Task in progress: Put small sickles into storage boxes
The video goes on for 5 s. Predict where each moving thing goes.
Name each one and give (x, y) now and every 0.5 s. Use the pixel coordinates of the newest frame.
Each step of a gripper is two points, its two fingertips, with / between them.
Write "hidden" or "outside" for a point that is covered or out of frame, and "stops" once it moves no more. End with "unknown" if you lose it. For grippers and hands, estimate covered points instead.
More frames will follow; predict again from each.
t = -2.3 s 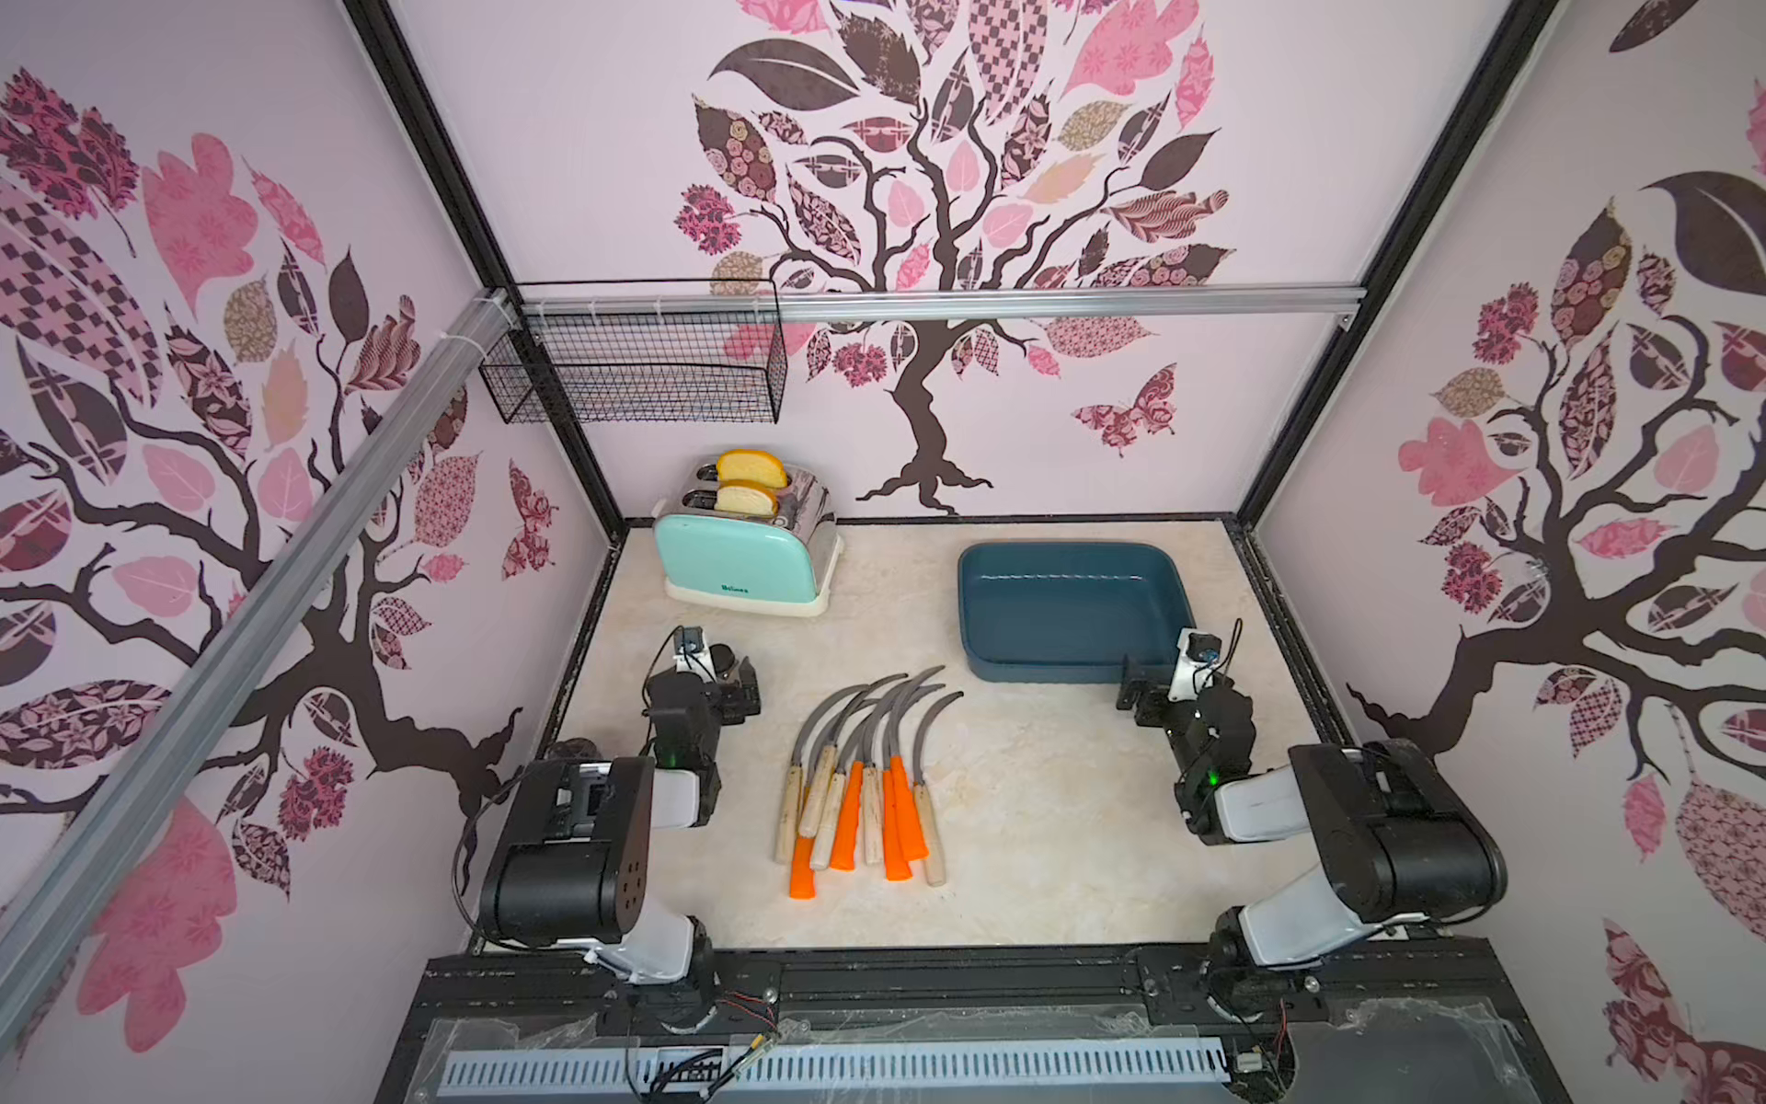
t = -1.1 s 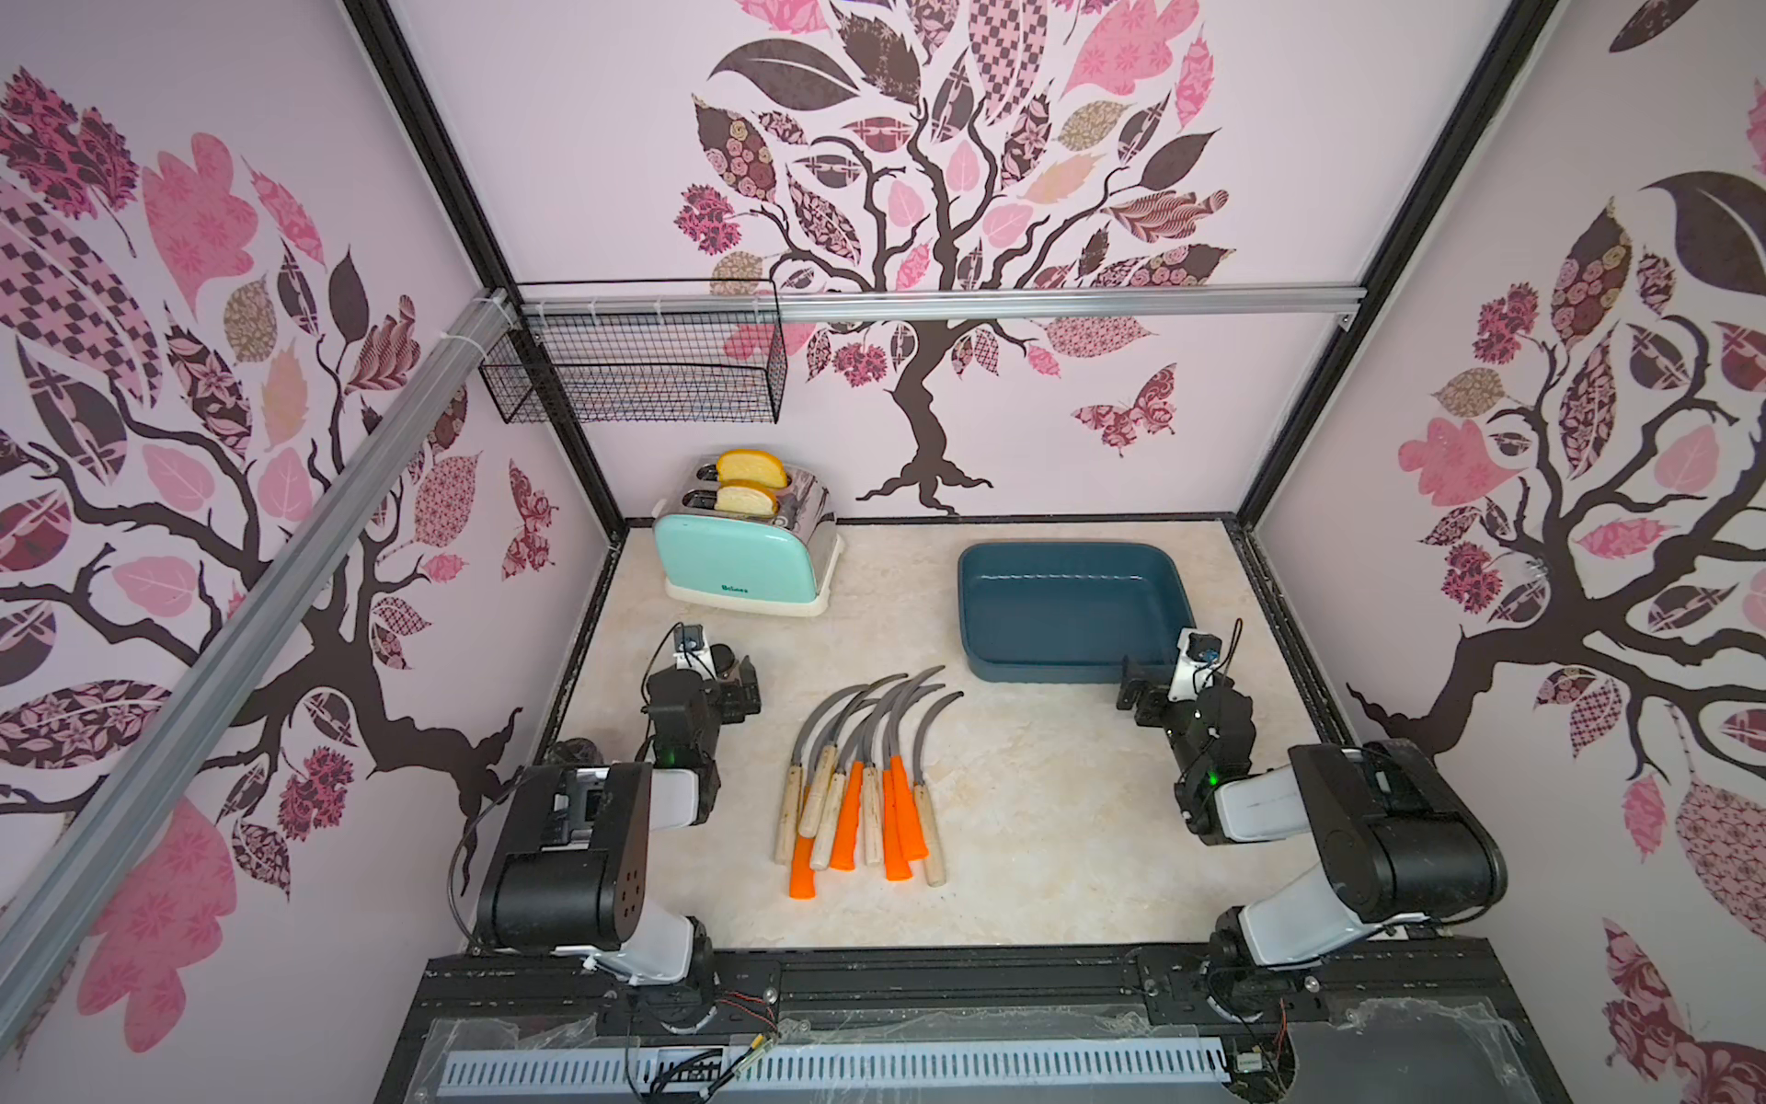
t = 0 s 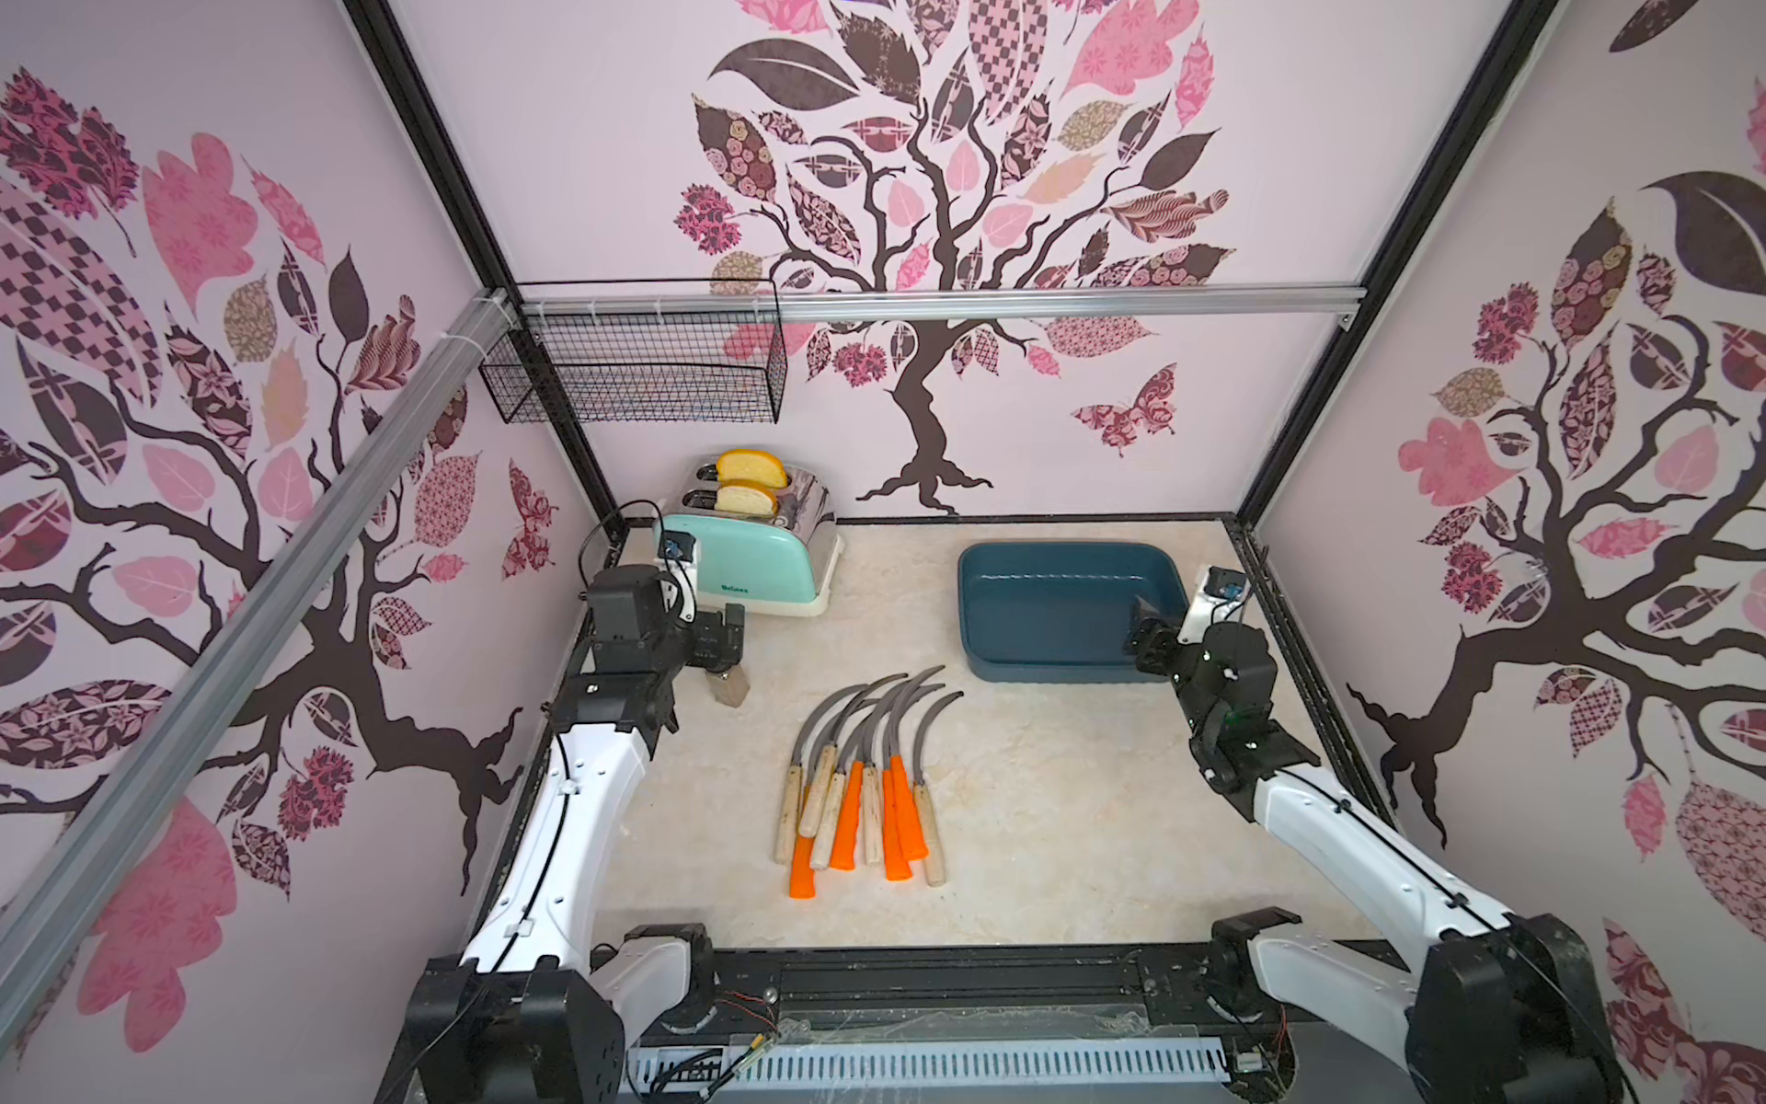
wooden-handled sickle: (927, 795) (927, 795) (927, 795) (927, 795) (927, 795) (932, 795) (943, 792) (955, 787) stops
robot's left gripper: (661, 600)/(738, 609) (655, 620)/(732, 629) (620, 661)/(698, 652) (600, 680)/(679, 667) (603, 689)/(681, 674) (604, 690)/(682, 674) (606, 689)/(683, 674) (609, 688)/(686, 675) (612, 679)/(689, 668) stops
robot's right gripper: (1133, 600)/(1190, 609) (999, 678)/(1047, 670) (918, 781)/(960, 761) (887, 808)/(921, 791) (877, 808)/(907, 792) (881, 810)/(911, 793) (896, 810)/(924, 793) (909, 804)/(933, 788) stops

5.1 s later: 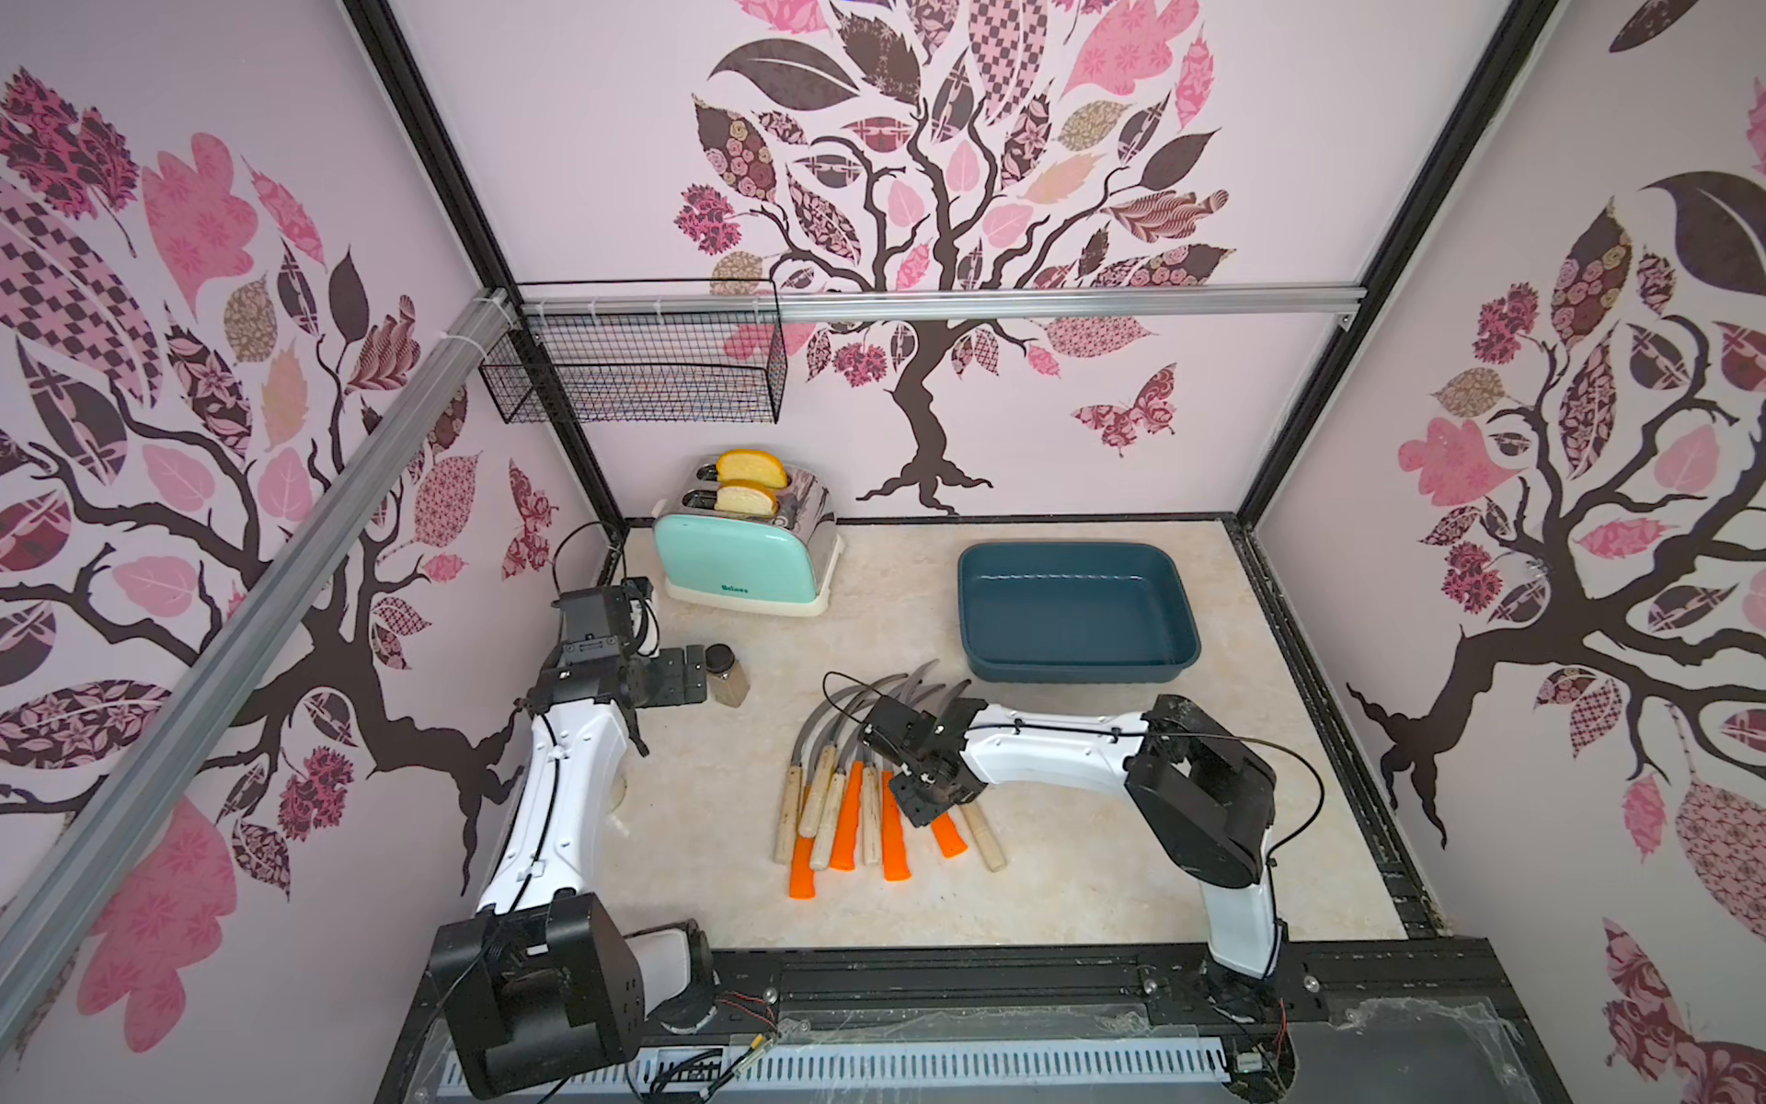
orange-handled sickle: (919, 778) (921, 778) (922, 778) (922, 777) (926, 777) (934, 780) (939, 779) (957, 736) (1002, 648) (1036, 623) (1061, 615)
robot's right gripper: (917, 807)/(936, 793) (918, 806)/(932, 796) (918, 805)/(931, 796) (917, 804)/(930, 795) (920, 799)/(933, 790) (926, 800)/(939, 791) (940, 810)/(953, 800) (936, 764)/(950, 756) (999, 668)/(1013, 664) (1027, 631)/(1041, 631) (1058, 630)/(1070, 635)

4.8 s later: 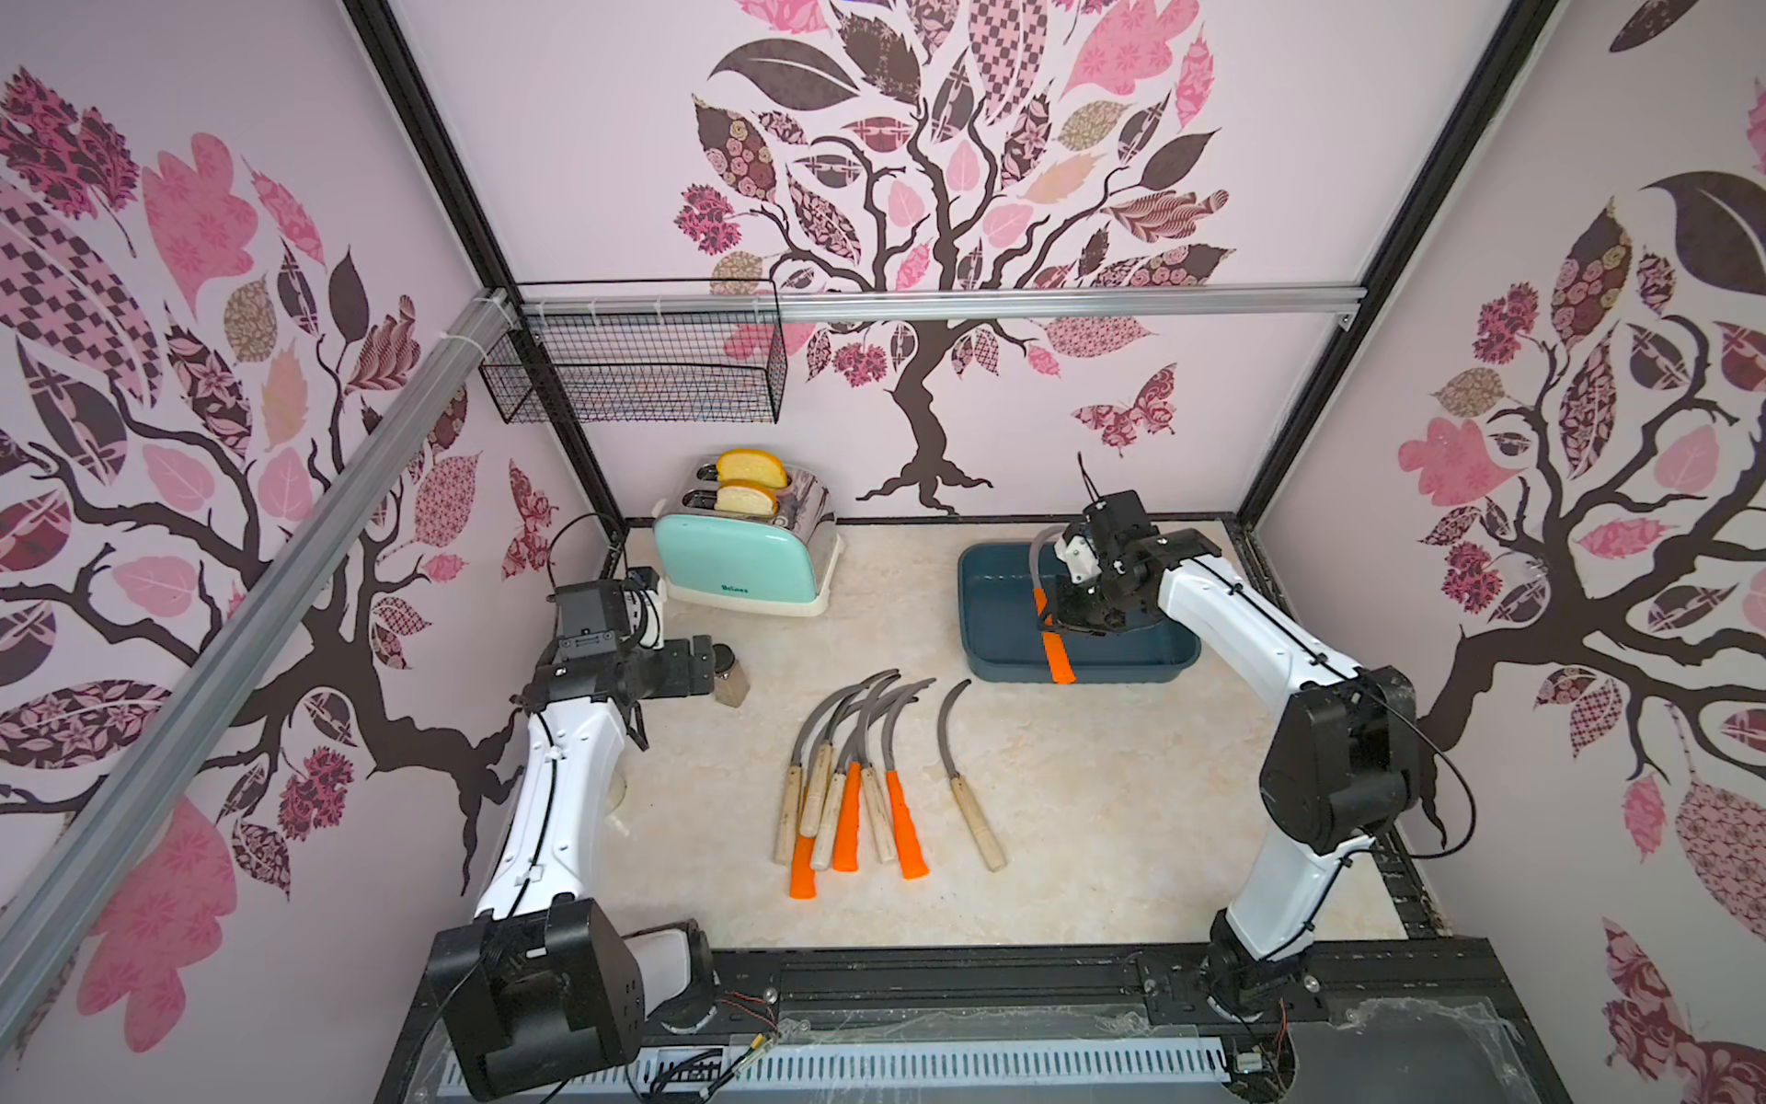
robot's left gripper: (637, 661)/(710, 657) (640, 647)/(713, 643) (642, 636)/(714, 632) (648, 635)/(719, 630) (665, 631)/(736, 629) (668, 631)/(739, 629) (669, 631)/(740, 629) (674, 633)/(744, 631) (674, 635)/(744, 634) (692, 635)/(757, 635) (693, 636)/(759, 638)
robot's right gripper: (1040, 625)/(1054, 627) (1068, 609)/(1078, 617) (1073, 606)/(1082, 617) (1073, 610)/(1080, 622) (1074, 608)/(1081, 620) (1061, 610)/(1068, 622) (1057, 620)/(1064, 631) (1052, 625)/(1067, 643) (1072, 575)/(1091, 596) (1107, 587)/(1131, 609) (1094, 663)/(1119, 687)

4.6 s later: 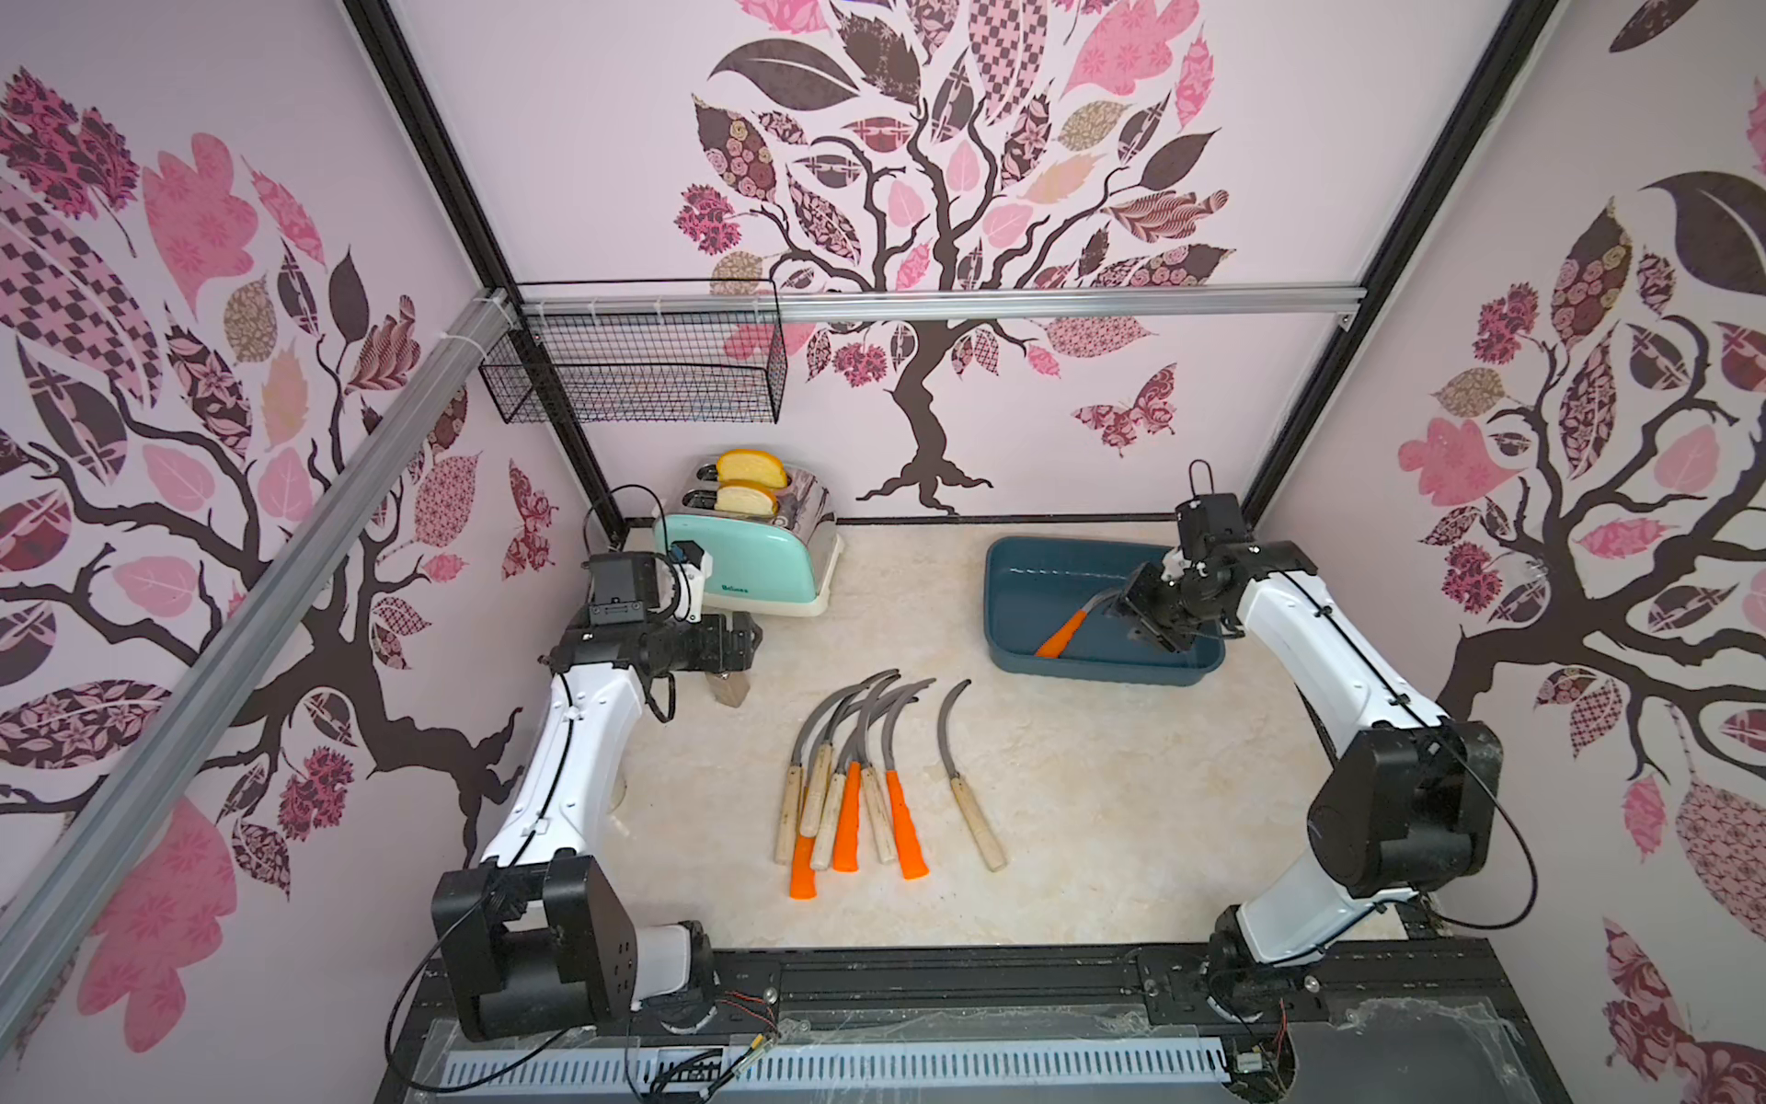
teal plastic storage box: (1101, 610) (1101, 610) (1101, 608) (1094, 596) (1085, 590) (1077, 590) (1077, 592) (1079, 596) (1073, 603) stops
robot's right gripper: (1103, 611)/(1128, 633) (1093, 663)/(1117, 686) (1085, 656)/(1107, 680) (1085, 645)/(1106, 665) (1093, 640)/(1113, 652) (1111, 635)/(1127, 642) (1136, 634)/(1149, 637) (1128, 645)/(1158, 653) (1123, 654)/(1145, 660) (1138, 632)/(1151, 635) (1132, 621)/(1161, 627)

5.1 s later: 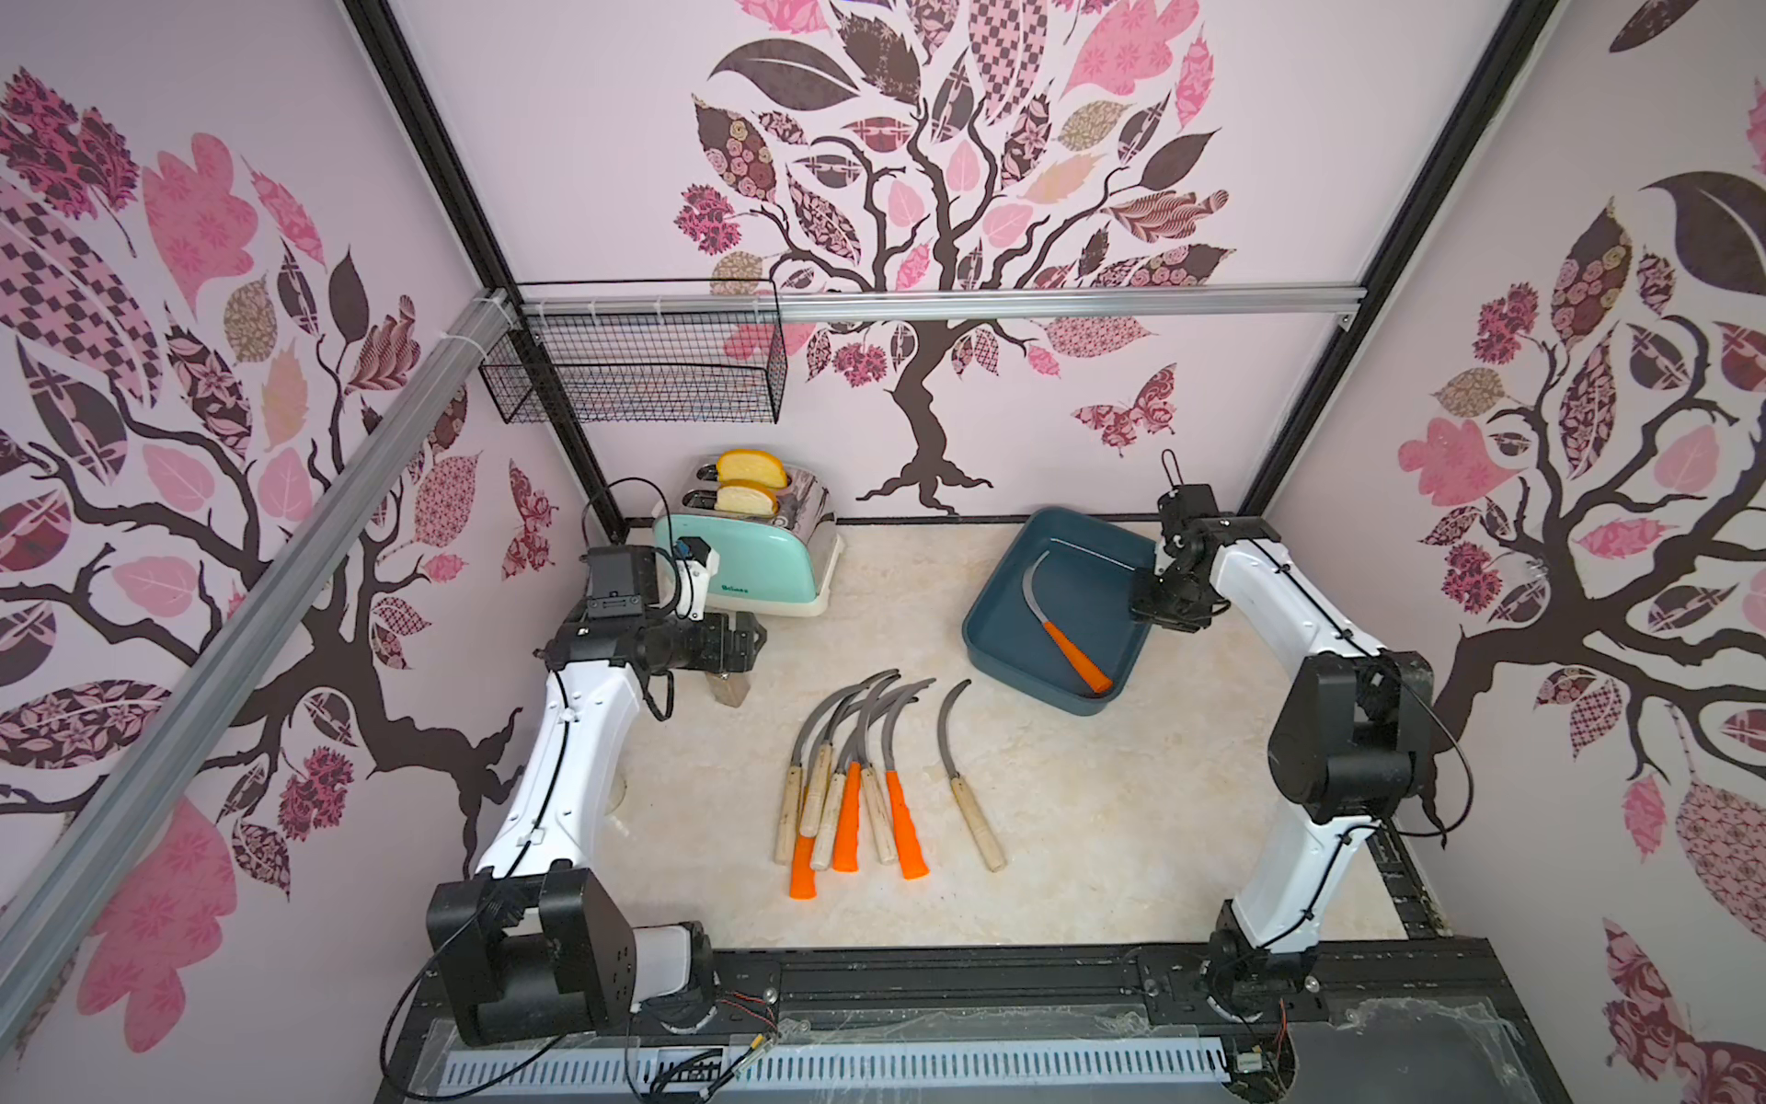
robot's right gripper: (1132, 617)/(1162, 624) (1122, 659)/(1150, 667) (1136, 663)/(1149, 666) (1155, 665)/(1167, 666) (1132, 628)/(1162, 629) (1041, 742)/(1073, 731) (1002, 841)/(1030, 825) (974, 840)/(1001, 825) (962, 830)/(988, 814) stops

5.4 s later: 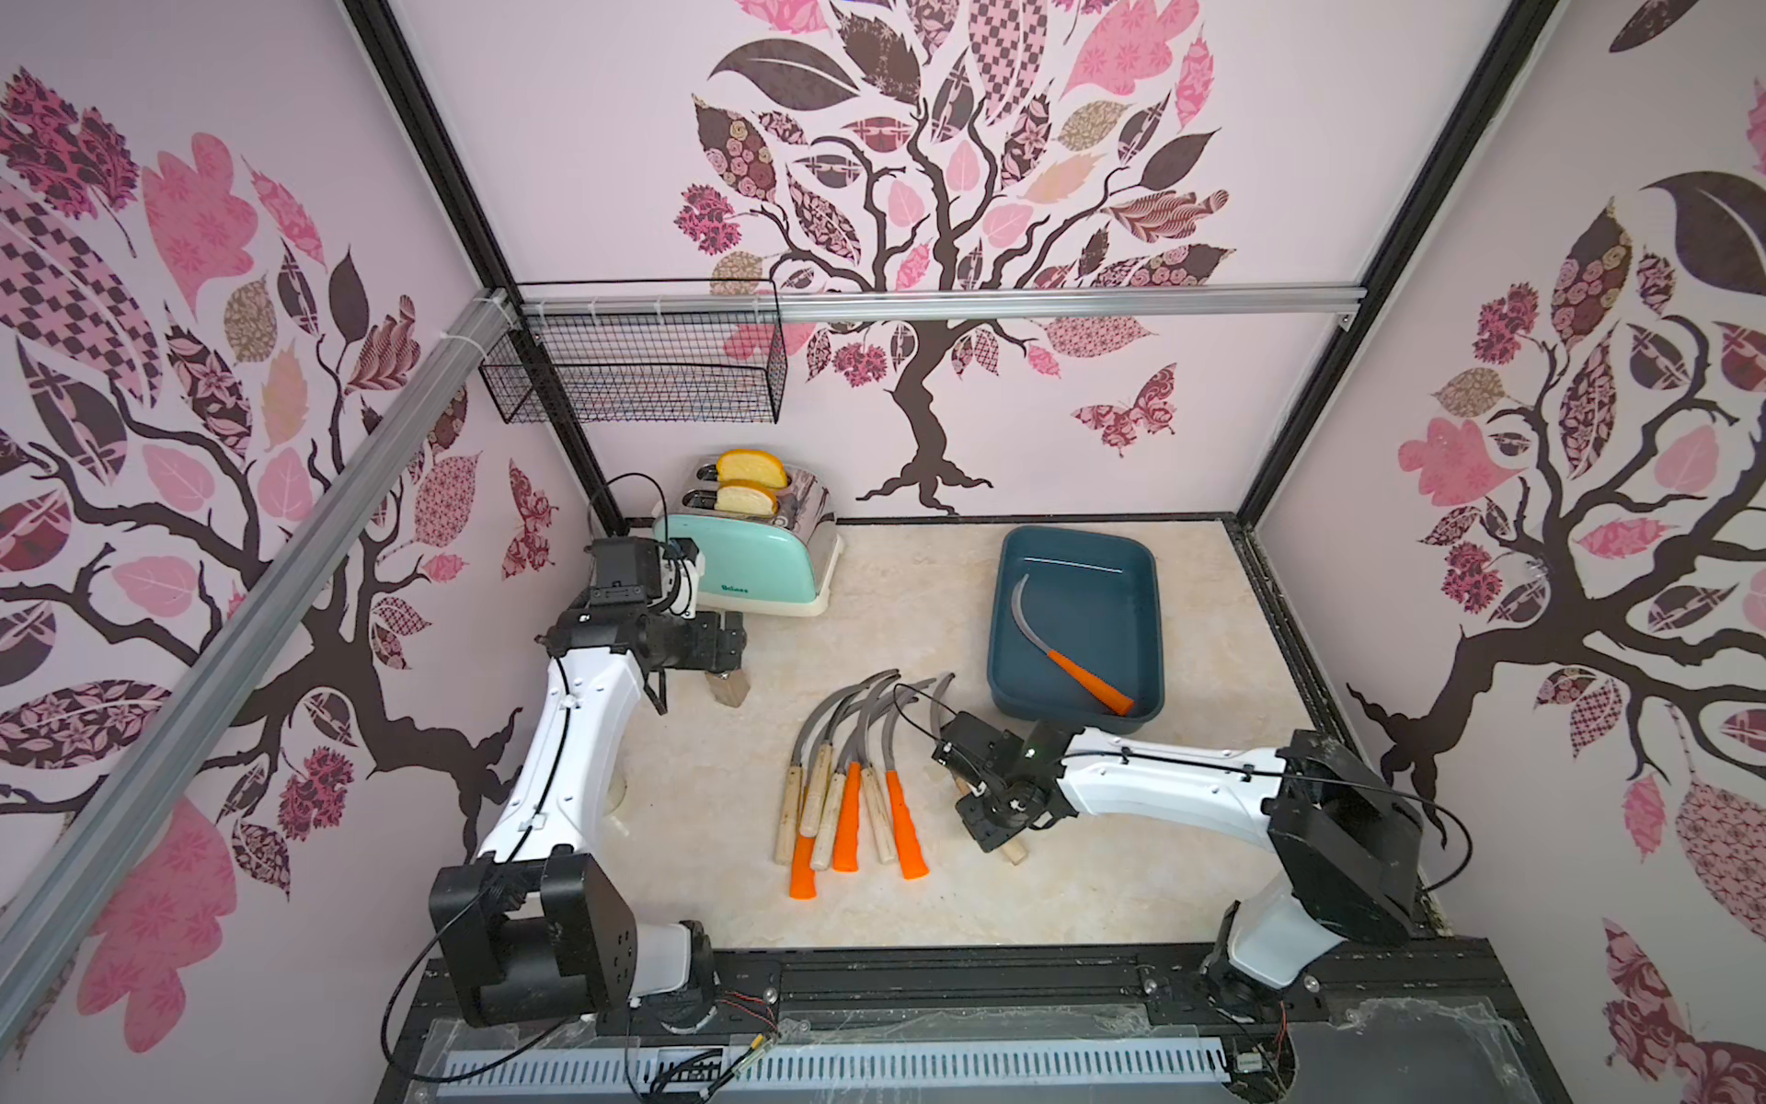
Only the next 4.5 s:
wooden-handled sickle: (966, 778) (976, 724) (1027, 638) (1035, 622) (1038, 616) (1034, 634) stops
robot's right gripper: (981, 825)/(995, 816) (981, 799)/(995, 788) (1028, 669)/(1044, 666) (1028, 643)/(1044, 641) (1030, 644)/(1045, 642) (1024, 666)/(1038, 665) (1023, 668)/(1045, 666) (1033, 606)/(1061, 604) (1013, 694)/(1042, 688) (991, 760)/(1020, 752)

